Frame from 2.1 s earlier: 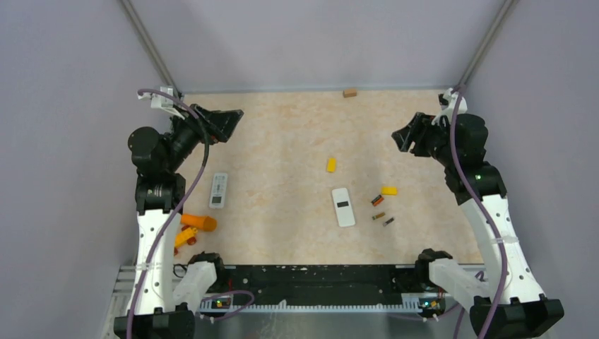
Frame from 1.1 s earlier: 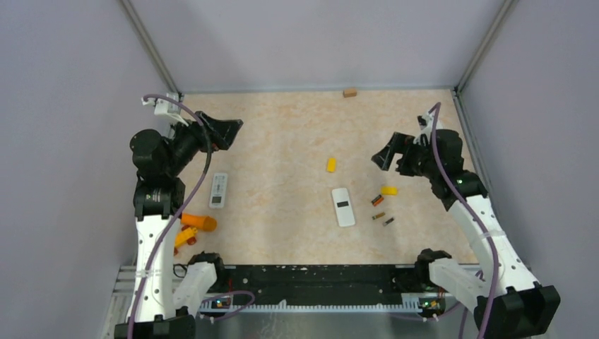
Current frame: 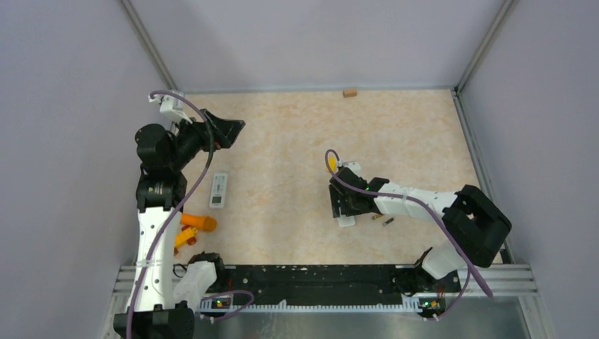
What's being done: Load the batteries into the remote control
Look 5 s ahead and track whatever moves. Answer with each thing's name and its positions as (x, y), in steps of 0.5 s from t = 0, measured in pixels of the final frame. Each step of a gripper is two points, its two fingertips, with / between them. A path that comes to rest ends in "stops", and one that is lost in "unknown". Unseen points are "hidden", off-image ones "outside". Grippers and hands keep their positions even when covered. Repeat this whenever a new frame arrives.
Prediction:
white remote control: (343, 207) (343, 207) (318, 160) (318, 128) (321, 121) (325, 120) (324, 118) (318, 130) (317, 147) (317, 141) (323, 109)
small white battery cover: hidden hidden (319, 142) (324, 113) (328, 109) (337, 110) (339, 111) (337, 128) (341, 146) (340, 142) (343, 120)
robot's left gripper: (222, 123)/(242, 121) (222, 123)/(242, 121) (251, 124)/(270, 126) (286, 130)/(305, 142) (307, 132)/(318, 140) (317, 134)/(319, 136) (310, 125)/(313, 127) (303, 137)/(305, 140) (300, 152)/(300, 156) (301, 143)/(300, 160) (303, 111)/(306, 121)
robot's right gripper: (336, 212)/(355, 209) (337, 210)/(351, 208) (312, 160)/(322, 164) (315, 125)/(317, 137) (319, 118)/(319, 131) (321, 117)/(321, 131) (336, 120)/(342, 135) (340, 128)/(356, 120) (335, 151)/(338, 137) (334, 146)/(334, 143) (340, 118)/(340, 117)

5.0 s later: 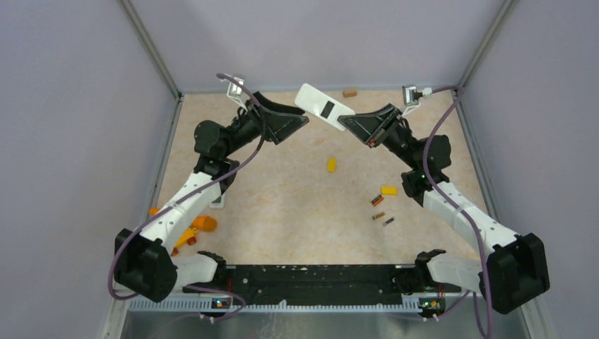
white remote control: (324, 107) (323, 105) (324, 107) (323, 114) (323, 120) (324, 123) (321, 121) (317, 118) (317, 121) (308, 127) (302, 137)
small white battery cover: (343, 118) (342, 117) (341, 120) (338, 128) (336, 135) (337, 140) (335, 138) (333, 134) (333, 137) (334, 142) (342, 156)
robot's left gripper: (304, 109)/(307, 117) (319, 107)/(319, 106) (322, 105)/(322, 104) (321, 112)/(322, 113) (323, 117)/(324, 117) (322, 120)/(322, 119) (316, 111)/(316, 110) (315, 115)/(316, 113) (314, 116)/(315, 115) (305, 126)/(307, 125) (295, 134)/(298, 134)
robot's right gripper: (340, 116)/(340, 115) (338, 114)/(337, 114) (336, 116)/(336, 117) (336, 125)/(338, 124) (335, 126)/(335, 126) (335, 134)/(336, 132) (334, 129)/(335, 130) (335, 129)/(336, 135) (334, 133)/(335, 135) (333, 138)/(333, 138) (353, 150)/(354, 151)

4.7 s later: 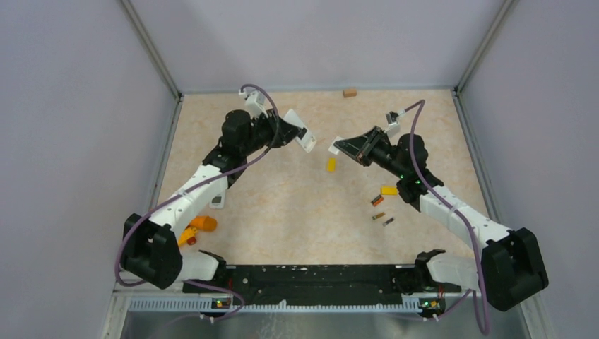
white remote control: (299, 130) (304, 144) (308, 151) (310, 151) (311, 152) (311, 154) (312, 155) (299, 147) (280, 134) (269, 129) (264, 129)
small white battery cover: (335, 145) (348, 167) (357, 180) (359, 182) (360, 183) (360, 183) (360, 183) hidden hidden hidden hidden
robot's left gripper: (297, 130)/(300, 129) (301, 143)/(303, 143) (308, 149)/(310, 151) (310, 148)/(311, 150) (311, 151)/(312, 153) (312, 152)/(313, 154) (311, 153)/(313, 155) (310, 150)/(311, 152) (282, 130)/(285, 131) (264, 129)/(268, 129) (263, 129)/(267, 129)
robot's right gripper: (337, 143)/(337, 143) (359, 164)/(359, 164) (357, 176)/(360, 179) (363, 171)/(373, 176) (388, 192)/(398, 198) (382, 205)/(389, 211) (376, 201)/(384, 203) (360, 188)/(368, 185) (364, 207)/(369, 200) (371, 217)/(374, 208) (374, 220)/(377, 210)

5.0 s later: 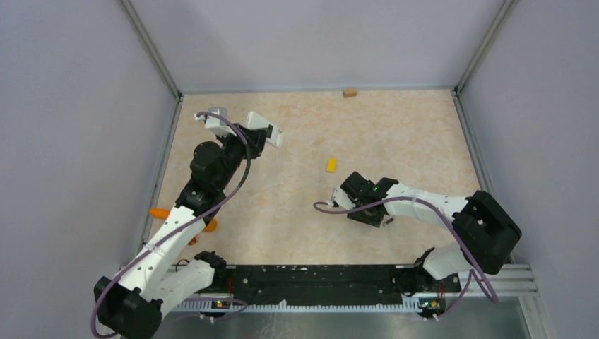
white remote control: (264, 129) (264, 130) (265, 130) (265, 130) (274, 128) (297, 126) (300, 124) stops
robot's left gripper: (263, 129)/(267, 129) (264, 130)/(268, 130) (264, 130)/(268, 130) (264, 131)/(268, 130) (272, 128)/(275, 127) (295, 127)/(295, 125) (300, 123)/(298, 121) stops
robot's right gripper: (374, 220)/(377, 210) (375, 219)/(376, 216) (374, 219)/(375, 213) (364, 207)/(364, 206) (337, 163)/(338, 162) (333, 124)/(334, 124) (328, 121)/(329, 122) (325, 118)/(326, 119) (321, 120)/(323, 120) (318, 118)/(324, 120) (316, 114)/(332, 118)

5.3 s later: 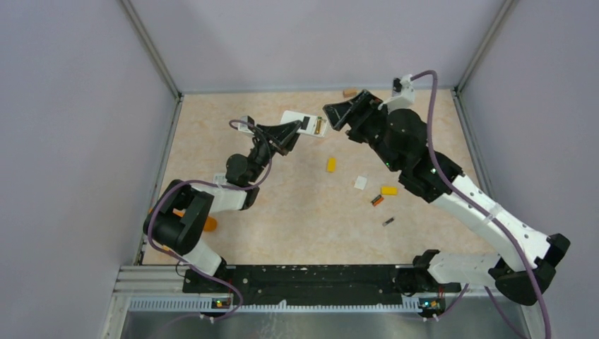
white remote control: (304, 124) (302, 120) (301, 117) (301, 117) (302, 116) (302, 116) (301, 115) (302, 116) (306, 136) (310, 163) hidden
gold battery: (318, 125) (318, 124) (317, 122) (316, 120) (317, 118) (317, 117) (317, 117) (318, 119) (320, 142) (322, 171) (326, 191)
robot's left gripper: (302, 123)/(300, 121) (300, 116)/(298, 115) (301, 117)/(299, 115) (300, 115)/(298, 114) (300, 115)/(299, 113) (301, 115)/(299, 113) (300, 114)/(298, 113) (300, 114)/(298, 113) (301, 115)/(299, 114) (310, 156)/(310, 155) (310, 177)/(314, 177)
robot's right gripper: (326, 106)/(345, 114) (322, 113)/(329, 131) (315, 110)/(319, 132) (316, 109)/(319, 132) (317, 107)/(320, 129) (323, 103)/(323, 122) (319, 108)/(320, 119) (319, 107)/(319, 120) (328, 108)/(332, 126) (333, 152)/(345, 156) (331, 196)/(343, 201)

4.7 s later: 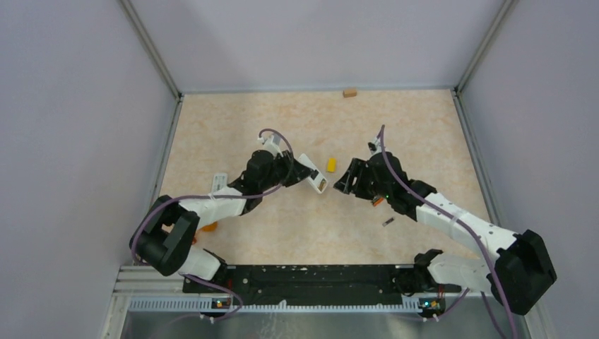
white remote control: (313, 173) hidden hidden hidden (274, 157) (277, 154) (284, 145) (291, 134) (297, 124) (296, 114) (297, 107)
gold battery: (322, 184) (331, 197) (339, 210) (343, 211) (343, 212) (341, 196) (341, 167) (343, 139) (330, 113) (318, 109) hidden
robot's left gripper: (310, 172)/(312, 171) (315, 183)/(320, 184) (305, 175)/(310, 176) (289, 158)/(294, 158) (277, 156)/(282, 156) (276, 154)/(281, 154) (282, 143)/(286, 143) (292, 130)/(295, 130) (296, 125)/(296, 124) (293, 115)/(292, 113) (295, 106)/(294, 105)
robot's right gripper: (335, 185)/(348, 188) (330, 195)/(342, 201) (337, 206)/(344, 209) (342, 203)/(348, 205) (342, 207)/(346, 208) (346, 201)/(346, 202) (338, 155)/(338, 155) (341, 143)/(341, 143) (335, 95)/(336, 95) (321, 102)/(321, 102) (317, 99)/(318, 99)

